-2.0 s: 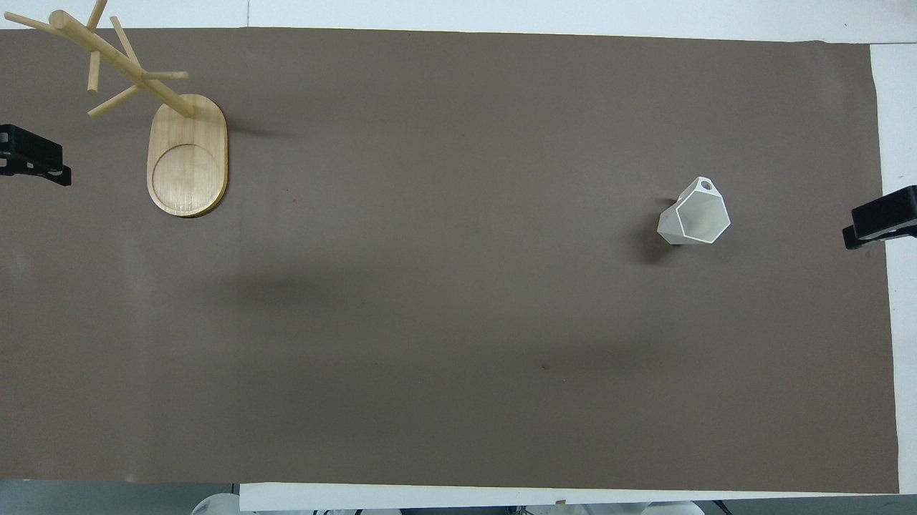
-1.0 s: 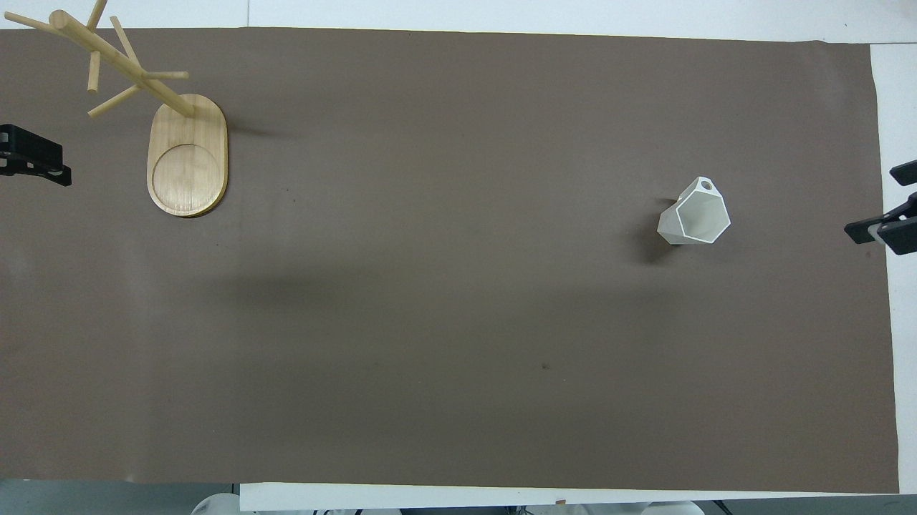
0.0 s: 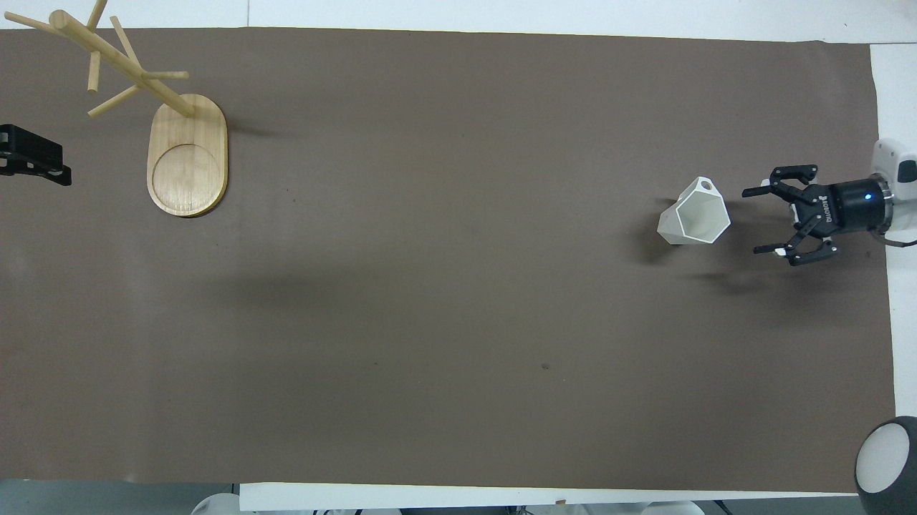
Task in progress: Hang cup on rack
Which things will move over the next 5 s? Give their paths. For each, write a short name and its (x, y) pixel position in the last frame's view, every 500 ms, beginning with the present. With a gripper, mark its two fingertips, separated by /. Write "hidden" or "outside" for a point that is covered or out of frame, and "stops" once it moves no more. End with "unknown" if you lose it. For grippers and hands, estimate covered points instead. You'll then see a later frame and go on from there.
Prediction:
white hexagonal cup: (695, 215) (695, 215) (692, 219) (686, 224) (660, 221) (564, 194) (447, 188) (353, 211) (324, 211) (320, 212) (314, 220)
robot's left gripper: (59, 176)/outside (59, 176)/outside (59, 176)/outside (59, 176)/outside (59, 176)/outside (55, 175)/outside (40, 175)/outside (149, 171)/(67, 187) (255, 194)/(179, 212) (266, 193)/(193, 212) (295, 209)/(230, 224)
robot's right gripper: (740, 195)/(750, 247) (705, 198)/(709, 249) (687, 203)/(689, 254) (676, 209)/(676, 257) (648, 213)/(650, 254) (540, 176)/(542, 221) (416, 174)/(414, 222) (330, 204)/(322, 252) (319, 198)/(309, 245) (319, 199)/(308, 246) (310, 208)/(298, 255)

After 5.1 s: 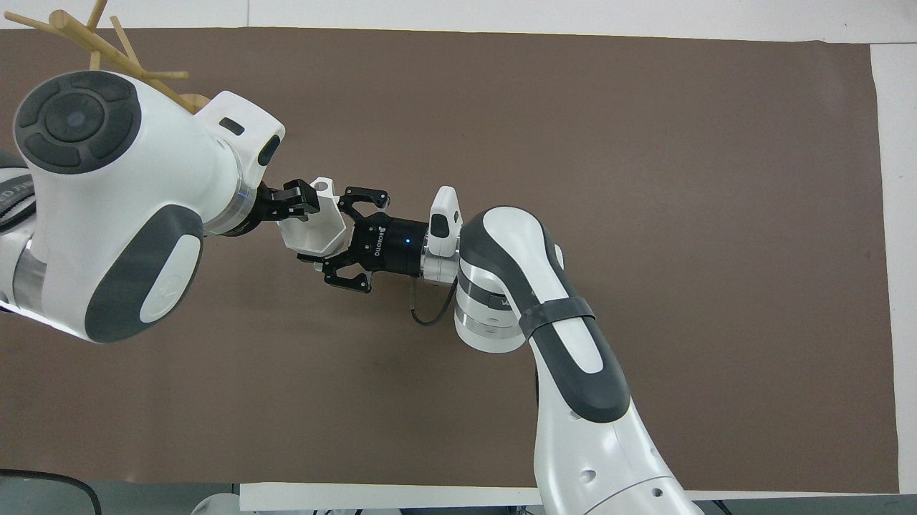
white hexagonal cup: (312, 222) (314, 222) (310, 219) (301, 213) (272, 189) (208, 122) (204, 103) (195, 99) (186, 85) (178, 92) (176, 105)
robot's left gripper: (298, 212)/(235, 226) (291, 222)/(262, 229) (284, 225)/(280, 226) (273, 219)/(269, 221) (241, 204)/(237, 207) (166, 132)/(163, 135) (177, 117)/(174, 120) (168, 114)/(165, 117) (158, 110)/(152, 117) (158, 85)/(131, 115) (112, 125)/(52, 164)
robot's right gripper: (311, 207)/(299, 254) (311, 207)/(299, 253) (310, 206)/(298, 253) (324, 190)/(307, 247) (408, 165)/(399, 222) (561, 166)/(563, 221) (685, 195)/(692, 249) (794, 194)/(796, 255) (795, 201)/(766, 255) (843, 248)/(776, 262) (861, 258)/(784, 250)

